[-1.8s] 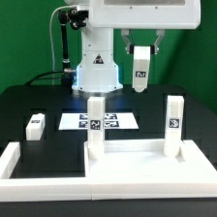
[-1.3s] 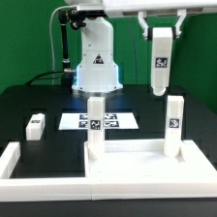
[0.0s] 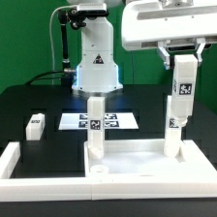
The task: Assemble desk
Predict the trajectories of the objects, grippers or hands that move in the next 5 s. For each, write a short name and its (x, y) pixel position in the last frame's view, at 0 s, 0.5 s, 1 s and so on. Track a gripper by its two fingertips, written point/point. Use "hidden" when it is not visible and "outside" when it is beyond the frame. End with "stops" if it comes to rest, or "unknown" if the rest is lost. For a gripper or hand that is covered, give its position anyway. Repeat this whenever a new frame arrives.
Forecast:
white desk leg: (184, 90) (162, 88) (141, 86) (156, 88) (179, 91) (198, 94) (209, 96) (205, 98) (199, 99) (192, 97) (185, 94)
gripper: (176, 65)/(193, 64) (157, 66)/(172, 68) (144, 63)/(159, 66) (154, 65)/(170, 66) (187, 69)/(203, 68) (194, 72)/(210, 70) (198, 75)/(215, 72) (194, 78)/(210, 74) (190, 81)/(206, 78) (185, 76)/(201, 73) (176, 74)/(191, 73)

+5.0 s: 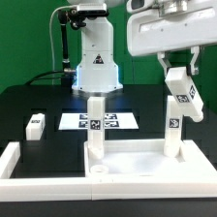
white desk leg: (185, 94) (191, 91) (188, 89) (193, 88) (209, 91) (214, 94) (214, 98) (210, 109) (206, 112) (199, 118) (192, 127)
gripper: (176, 74)/(191, 73) (182, 71)/(197, 70) (183, 65)/(200, 66) (187, 66)/(203, 67) (208, 66)/outside outside (210, 71)/outside (207, 85)/outside (202, 84)/outside (200, 92)/outside (191, 100)/(208, 103)

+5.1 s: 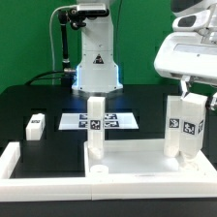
white desk leg: (192, 127) (193, 131) (190, 136) (193, 137) (195, 137) stops
gripper: (192, 101)/(209, 105) (193, 105)/(209, 109) (191, 112)/(207, 116) (196, 113)/(213, 117) (198, 112)/(214, 117) (198, 113)/(215, 117) (190, 110)/outside (188, 110)/outside (188, 110)/outside (187, 92)/outside (173, 71)/(213, 76)

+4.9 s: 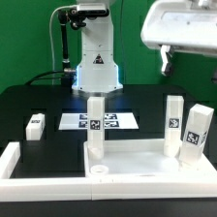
gripper: (173, 76)/(214, 82) (175, 70)/(214, 71) (173, 73)/(211, 76) (172, 91)/(210, 95) (183, 100)/outside (185, 111)/outside (193, 112)/(208, 115) (187, 113)/(194, 115) (187, 112)/(188, 113) (184, 107)/(199, 110) (181, 101)/(211, 104)

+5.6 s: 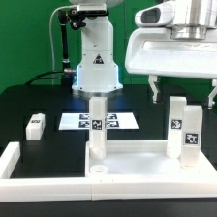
white desk leg: (192, 137) (192, 137) (192, 137) (192, 137) (192, 137) (192, 137) (192, 137) (193, 137) (195, 138) (196, 138) (197, 138)
gripper: (165, 101)/(205, 105) (161, 100)/(201, 104) (173, 99)/(214, 102) (165, 98)/(206, 99) (181, 104)/outside (174, 116)/(215, 117) (184, 121)/(209, 123) (184, 121)/(201, 124) (188, 119)/(194, 123) (195, 118)/(200, 124) (185, 120)/(215, 125)

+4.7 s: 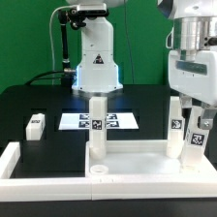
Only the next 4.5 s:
white desk leg: (197, 138) (197, 138) (196, 138) (192, 138) (186, 138) (180, 139) (183, 139) (192, 139) stops
gripper: (192, 118)/(203, 125) (183, 121)/outside (174, 122)/(215, 123) (183, 123)/(204, 123) (174, 124)/(188, 127) (168, 126)/(172, 131) (176, 123)/(176, 129) (191, 123)/(190, 129) (190, 122)/(191, 133) (189, 114)/(208, 126)

